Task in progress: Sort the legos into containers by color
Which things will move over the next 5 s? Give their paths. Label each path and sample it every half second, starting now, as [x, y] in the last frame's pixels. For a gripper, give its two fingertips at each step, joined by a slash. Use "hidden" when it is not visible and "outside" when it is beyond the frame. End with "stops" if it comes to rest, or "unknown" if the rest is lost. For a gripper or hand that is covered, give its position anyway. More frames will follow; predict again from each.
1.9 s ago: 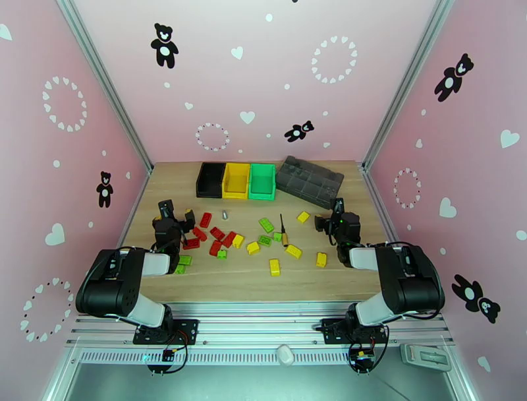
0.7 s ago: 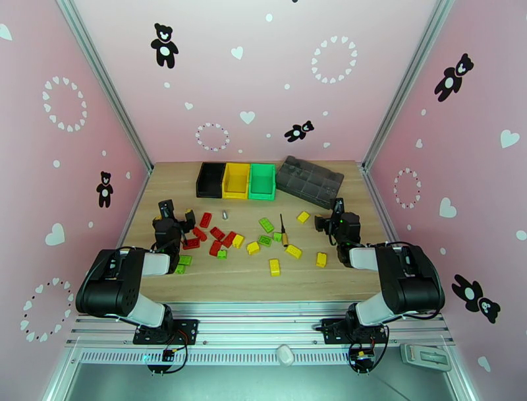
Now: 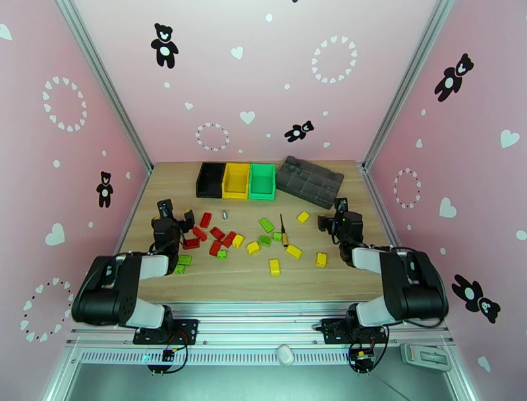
yellow lego brick: [321, 260] [321, 260] [321, 260] [321, 260] [321, 260] [321, 260] [321, 260] [312, 252] [282, 217] [263, 190] [265, 186]
left gripper: [156, 218]/[186, 212] [127, 222]/[162, 217] [124, 228]/[160, 221] [160, 234]/[188, 225] [196, 240]/[217, 229] [217, 243]/[233, 231] [212, 243]/[227, 231] [215, 239]/[229, 227] [233, 219]/[241, 213] [233, 202]/[241, 195] [231, 207]/[239, 200]
right gripper: [321, 219]/[347, 219] [327, 220]/[349, 225] [329, 225]/[348, 233] [323, 237]/[343, 244] [317, 249]/[337, 256] [313, 257]/[334, 262] [314, 257]/[330, 262] [307, 249]/[318, 253] [278, 214]/[287, 219] [259, 187]/[268, 193] [262, 186]/[275, 193]

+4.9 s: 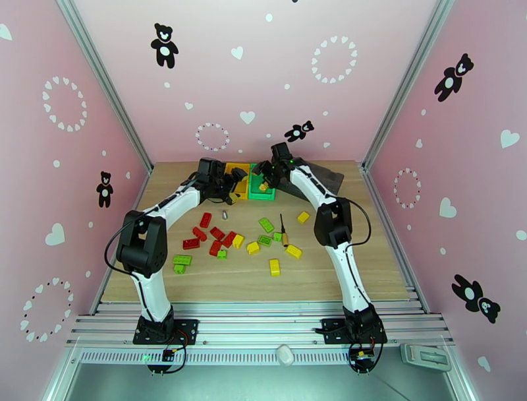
yellow lego brick: [274, 267] [274, 267] [274, 267] [274, 267] [274, 267] [274, 267] [275, 267] [275, 267] [274, 251] [266, 215] [258, 181]
left gripper: [231, 203]/[240, 196] [227, 223]/[238, 215] [222, 240]/[235, 232] [214, 247]/[229, 238] [209, 254]/[225, 245] [207, 257]/[223, 248] [207, 257]/[223, 248] [209, 256]/[224, 247] [218, 240]/[230, 233] [228, 215]/[237, 209] [231, 198]/[240, 191]
right gripper: [259, 181]/[271, 188] [275, 208]/[291, 214] [284, 238]/[303, 242] [270, 264]/[290, 264] [265, 270]/[284, 268] [265, 268]/[284, 267] [266, 266]/[284, 265] [268, 265]/[282, 265] [268, 248]/[279, 250] [263, 211]/[274, 215] [258, 176]/[269, 184]

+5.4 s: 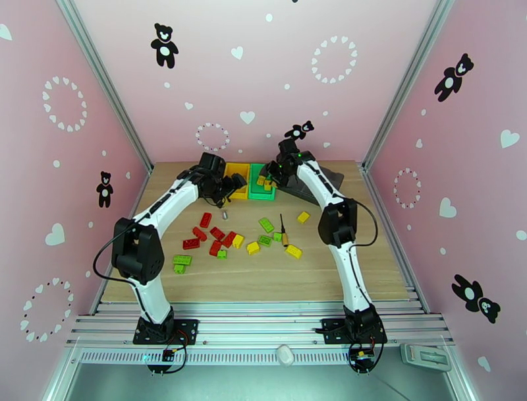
yellow lego brick: [294, 252] [294, 252] [294, 252] [291, 253] [288, 256] [285, 258] [277, 242] [265, 203] [259, 187] stops
left gripper: [221, 207]/[230, 200] [224, 235]/[235, 229] [229, 234]/[240, 229] [224, 238]/[236, 231] [223, 239]/[235, 232] [222, 240]/[234, 233] [219, 232]/[230, 225] [222, 210]/[231, 203] [223, 201]/[232, 194] [215, 216]/[225, 209] [203, 239]/[214, 231]
right gripper: [263, 179]/[276, 186] [287, 223]/[306, 229] [286, 243]/[305, 246] [281, 248]/[300, 250] [279, 251]/[295, 253] [278, 255]/[290, 256] [272, 239]/[282, 241] [261, 200]/[270, 204] [258, 180]/[268, 187] [255, 197]/[269, 203] [249, 227]/[266, 228]

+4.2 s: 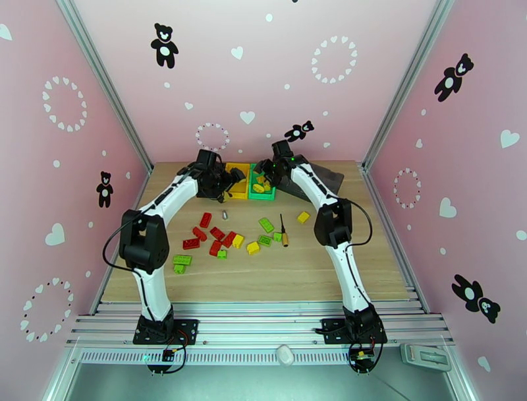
yellow lego brick: [253, 248] [253, 248] [253, 248] [254, 248] [255, 248] [257, 243] [261, 219] [265, 186] [260, 186] stops
left gripper: [221, 202]/[231, 196] [210, 225]/[220, 218] [199, 248]/[209, 240] [194, 260]/[204, 251] [192, 264]/[202, 255] [196, 262]/[206, 253] [219, 234]/[229, 227] [237, 203]/[246, 196] [235, 196]/[244, 191] [235, 215]/[245, 208] [237, 221]/[249, 215]
right gripper: [259, 179]/[270, 187] [253, 209]/[268, 213] [247, 240]/[265, 238] [246, 251]/[264, 248] [248, 249]/[263, 246] [251, 242]/[263, 241] [256, 217]/[267, 220] [261, 182]/[272, 189] [261, 179]/[273, 186] [281, 191]/[294, 199] [288, 202]/[303, 210]

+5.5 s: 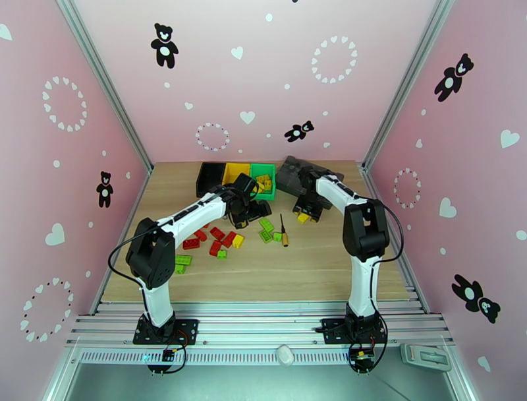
yellow lego brick: [303, 217] [303, 218] [303, 218] [296, 216] [285, 213] [270, 197] [259, 183] stops
left gripper: [240, 228]/[253, 222] [240, 228]/[253, 222] [240, 228]/[253, 222] [239, 223]/[251, 217] [237, 214]/[248, 207] [234, 201]/[244, 195] [231, 199]/[241, 194] [228, 217]/[242, 213] [226, 233]/[243, 231] [228, 239]/[245, 239] [232, 243]/[247, 243]
right gripper: [296, 214]/[312, 221] [297, 215]/[311, 221] [298, 216]/[309, 220] [292, 214]/[302, 218] [281, 210]/[291, 214] [269, 193]/[280, 200] [262, 185]/[275, 192] [264, 202]/[280, 207] [267, 219]/[285, 224] [270, 226]/[287, 231] [270, 226]/[287, 230]

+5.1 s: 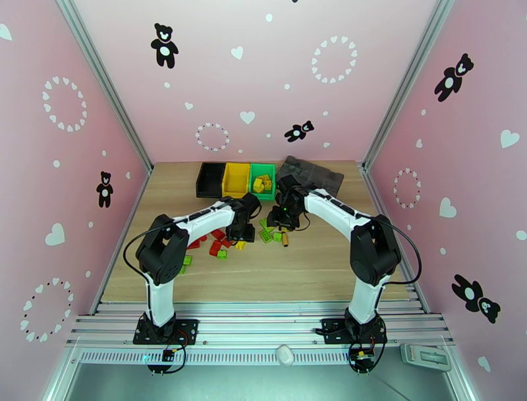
yellow lego brick: [240, 243] [242, 243] [246, 239] [250, 202] [259, 182] [264, 179] stops
left gripper: [233, 243]/[248, 244] [236, 243]/[248, 245] [241, 239]/[251, 241] [246, 203]/[255, 200] [252, 185]/[262, 178] [243, 192]/[255, 184] [225, 208]/[238, 201] [213, 224]/[228, 219] [213, 240]/[230, 236] [213, 257]/[232, 252] [216, 256]/[229, 253]
right gripper: [270, 226]/[287, 230] [270, 228]/[287, 232] [270, 226]/[287, 230] [272, 206]/[287, 214] [274, 198]/[288, 207] [270, 201]/[286, 208] [263, 206]/[281, 212] [260, 214]/[278, 217] [260, 225]/[279, 226] [261, 236]/[279, 235] [262, 237]/[276, 235]

